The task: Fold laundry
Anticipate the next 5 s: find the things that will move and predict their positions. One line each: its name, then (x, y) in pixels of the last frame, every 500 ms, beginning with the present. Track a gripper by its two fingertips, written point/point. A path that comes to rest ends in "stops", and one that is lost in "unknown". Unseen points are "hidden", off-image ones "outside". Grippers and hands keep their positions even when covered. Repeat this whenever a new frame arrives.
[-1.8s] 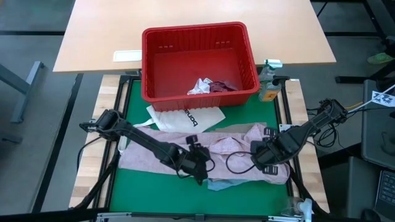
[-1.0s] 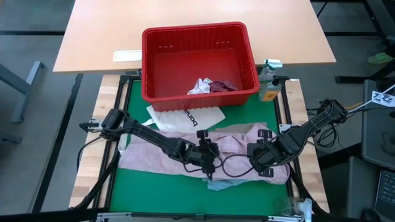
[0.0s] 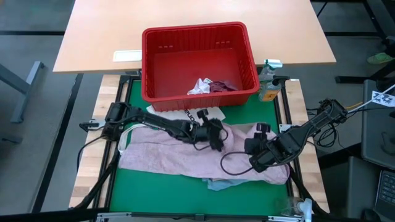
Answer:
robot's left gripper: (221, 124)/(221, 124) (228, 110)/(228, 110) (239, 129)/(239, 129) (239, 149)/(239, 149) (237, 162)/(237, 162) (237, 166)/(236, 169) (239, 161)/(238, 169) (238, 162)/(237, 169) (238, 161)/(237, 169) (237, 165)/(236, 173) (236, 172)/(234, 179)
robot's right gripper: (250, 149)/(251, 141) (247, 143)/(249, 135) (249, 146)/(250, 138) (250, 149)/(252, 142) (253, 155)/(255, 147) (252, 157)/(253, 150) (248, 156)/(249, 148) (248, 154)/(248, 146) (248, 151)/(248, 147) (259, 148)/(259, 148) (262, 152)/(262, 151)

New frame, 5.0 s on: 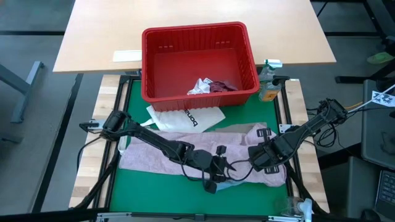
robot's left gripper: (236, 172)/(234, 179) (227, 162)/(226, 169) (219, 160)/(219, 167) (216, 161)/(215, 168) (176, 164)/(178, 171) (157, 186)/(158, 194) (149, 186)/(150, 194) (152, 187)/(153, 194) (160, 182)/(162, 189) (167, 176)/(169, 182) (159, 170)/(162, 176)
robot's right gripper: (262, 152)/(262, 151) (265, 154)/(265, 153) (267, 155)/(266, 149) (258, 147)/(257, 140) (250, 154)/(250, 147) stops

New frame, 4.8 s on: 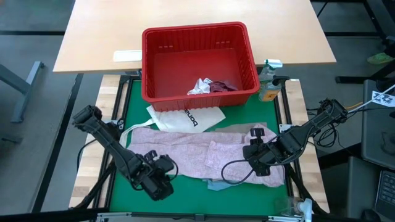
pink towel: (202, 155) (202, 155) (202, 155) (202, 155) (202, 155) (207, 155) (215, 155) (222, 155) (230, 156) (235, 157) (237, 157)
robot's left gripper: (167, 171)/(170, 178) (147, 171)/(149, 178) (137, 162)/(139, 168) (139, 167)/(140, 173) (140, 165)/(142, 171) (142, 170)/(142, 170) (155, 162)/(156, 162) (190, 161)/(190, 161) (209, 167)/(209, 167) (220, 173)/(220, 173) (227, 176)/(227, 177)
robot's right gripper: (249, 156)/(248, 149) (249, 156)/(248, 149) (249, 156)/(248, 149) (249, 156)/(248, 149) (249, 156)/(248, 149) (249, 156)/(248, 149) (249, 156)/(248, 149) (249, 156)/(248, 149) (249, 156)/(248, 149) (246, 157)/(246, 150) (241, 161)/(240, 153)

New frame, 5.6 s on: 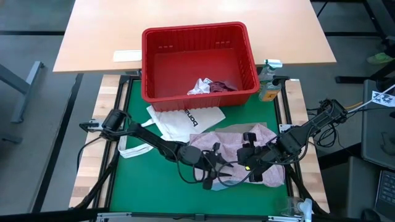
robot's left gripper: (233, 168)/(232, 176) (214, 153)/(214, 161) (183, 141)/(187, 147) (189, 142)/(193, 147) (197, 147)/(199, 148) (216, 139)/(216, 140) (225, 138)/(225, 139) (239, 137)/(239, 137) (249, 138)/(250, 140) (250, 140)/(250, 144) (250, 140)/(249, 144)
robot's right gripper: (238, 163)/(237, 155) (238, 163)/(237, 155) (238, 163)/(237, 155) (238, 163)/(237, 155) (238, 163)/(237, 155) (238, 163)/(237, 155) (241, 165)/(240, 157) (238, 163)/(237, 155) (240, 167)/(238, 159) (242, 168)/(241, 160) (249, 168)/(248, 161)

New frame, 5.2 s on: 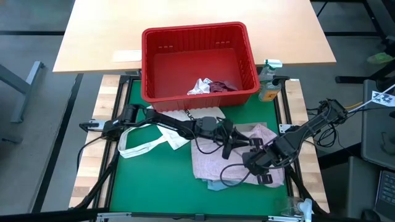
robot's left gripper: (249, 141)/(249, 145) (237, 144)/(237, 149) (205, 154)/(206, 159) (186, 163)/(186, 168) (170, 158)/(172, 163) (177, 161)/(178, 165) (180, 157)/(182, 161) (189, 159)/(192, 163) (194, 161)/(196, 166) (196, 157)/(198, 162) (198, 159)/(198, 160)
robot's right gripper: (252, 169)/(250, 161) (262, 164)/(261, 157) stops

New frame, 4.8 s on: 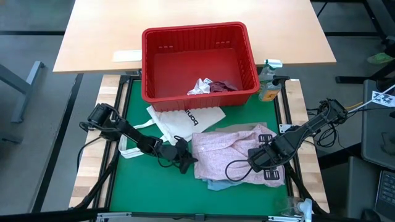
pink towel: (238, 156) (236, 156) (225, 155) (223, 155) (223, 155) (226, 155) (231, 155) (239, 155) (244, 156) (247, 156) (249, 156)
robot's left gripper: (197, 159)/(198, 161) (191, 160)/(191, 160) (176, 154)/(176, 154) (174, 156)/(174, 156) (175, 155)/(175, 155) (181, 153)/(181, 153) (198, 152)/(198, 152) (227, 161)/(227, 162) (250, 166)/(251, 166) (258, 164)/(258, 164) (259, 160)/(259, 161)
robot's right gripper: (264, 165)/(263, 157) (264, 165)/(263, 157) (259, 163)/(258, 155) (253, 160)/(252, 152) (227, 159)/(227, 151) (227, 162)/(227, 155) (228, 162)/(228, 155) (241, 157)/(239, 150) (252, 145)/(251, 137) stops

